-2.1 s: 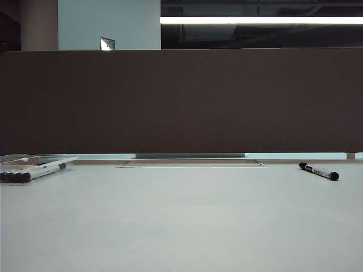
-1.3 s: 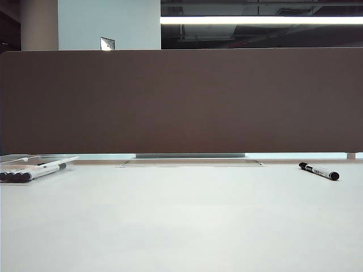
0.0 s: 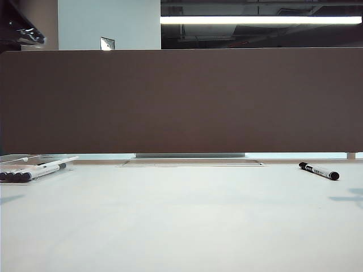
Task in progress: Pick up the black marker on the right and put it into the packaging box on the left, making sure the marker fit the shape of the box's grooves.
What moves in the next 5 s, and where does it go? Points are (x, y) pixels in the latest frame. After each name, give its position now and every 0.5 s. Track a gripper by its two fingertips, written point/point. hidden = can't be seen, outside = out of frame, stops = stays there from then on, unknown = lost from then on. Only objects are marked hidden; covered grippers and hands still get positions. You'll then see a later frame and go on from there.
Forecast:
robot's left gripper: (37, 34)/(40, 33) (60, 42)/(63, 40) (57, 57)/(60, 56) stops
robot's right gripper: outside outside outside (320, 115)/(337, 115) (305, 135)/(331, 136) (300, 156)/(323, 158) (300, 170)/(324, 170) (301, 171)/(323, 171) (305, 171)/(321, 171) (306, 172)/(320, 171) (307, 171)/(311, 171)

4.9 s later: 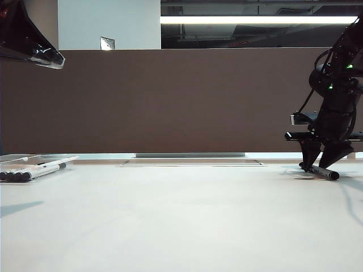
black-capped marker: (319, 171) (310, 165) (293, 152) (260, 139) (252, 129) (246, 125) (223, 127) (198, 123) (191, 116) (188, 111) (183, 108)
robot's left gripper: (57, 56)/(60, 55) (57, 56)/(60, 55) (58, 62)/(61, 61) (66, 90)/(69, 89) (72, 90)/(75, 89) (73, 91)/(76, 90) (92, 109)/(95, 108) (142, 118)/(145, 116) (158, 123)/(161, 120) (170, 125)/(187, 107) (174, 122)/(192, 102)
robot's right gripper: (305, 172)/(318, 171) (306, 171)/(310, 171) (290, 154)/(294, 154) (247, 138)/(250, 139) (238, 124)/(241, 124) (236, 117)/(239, 119) (219, 119)/(222, 122) (185, 113)/(188, 116) (178, 106)/(181, 109) (178, 98)/(180, 102) (166, 94)/(168, 98)

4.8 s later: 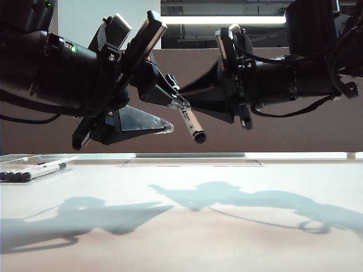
black-capped marker: (185, 109) (178, 108) (176, 109) (175, 109) (177, 105) (166, 106) (124, 118) (71, 115) (33, 109) (32, 124) (38, 134)
robot's left gripper: (173, 124)/(192, 104) (176, 121)/(193, 100) (183, 130)/(199, 110) (188, 123)/(196, 112) (189, 121)/(194, 115) (187, 116)/(193, 110) (138, 136)/(143, 132) (72, 133)/(78, 131) (25, 114)/(31, 113) (31, 135)/(36, 135) (35, 145)/(40, 145)
robot's right gripper: (173, 96)/(175, 101) (161, 92)/(164, 97) (160, 96)/(163, 101) (159, 96)/(162, 101) (159, 96)/(162, 100) (163, 90)/(174, 113) (195, 113)/(195, 113) (222, 121)/(222, 121) (223, 126)/(223, 126) stops

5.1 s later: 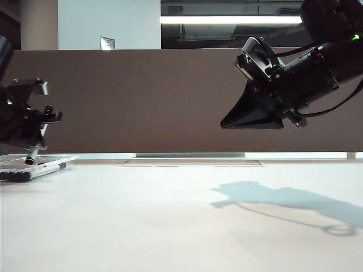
black-capped marker: (40, 135) (45, 135) (48, 139) (47, 146) (47, 151) (47, 151) (52, 160) (57, 171) stops
robot's left gripper: (39, 145)/(44, 145) (47, 143)/(52, 142) (48, 150)/(53, 149) (47, 154)/(53, 154) (47, 161)/(52, 161) (45, 161)/(54, 161) (44, 160)/(56, 159) (44, 159)/(56, 159) (49, 116)/(52, 116) (31, 71)/(34, 71) (3, 57)/(6, 57)
robot's right gripper: (222, 126)/(222, 126) (222, 126)/(222, 126) (222, 126)/(222, 126) (222, 126)/(222, 126) (222, 126)/(222, 126) (222, 126)/(222, 126) (221, 126)/(221, 126) (222, 126)/(222, 126) (227, 124)/(227, 124) (273, 64)/(273, 64) (318, 56)/(318, 56)

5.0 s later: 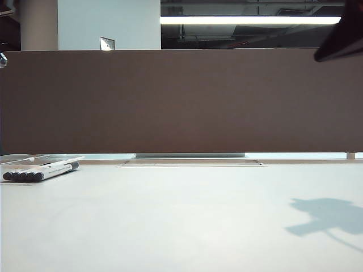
robot's left gripper: outside/(2, 57) outside outside outside outside outside stops
robot's right gripper: (323, 56)/(323, 56) (328, 61)/(328, 61) (328, 61)/(328, 61) (328, 61)/(328, 61) (328, 61)/(328, 61) (328, 61)/(328, 61) (328, 61)/(328, 61) (328, 61)/(328, 61) outside outside outside

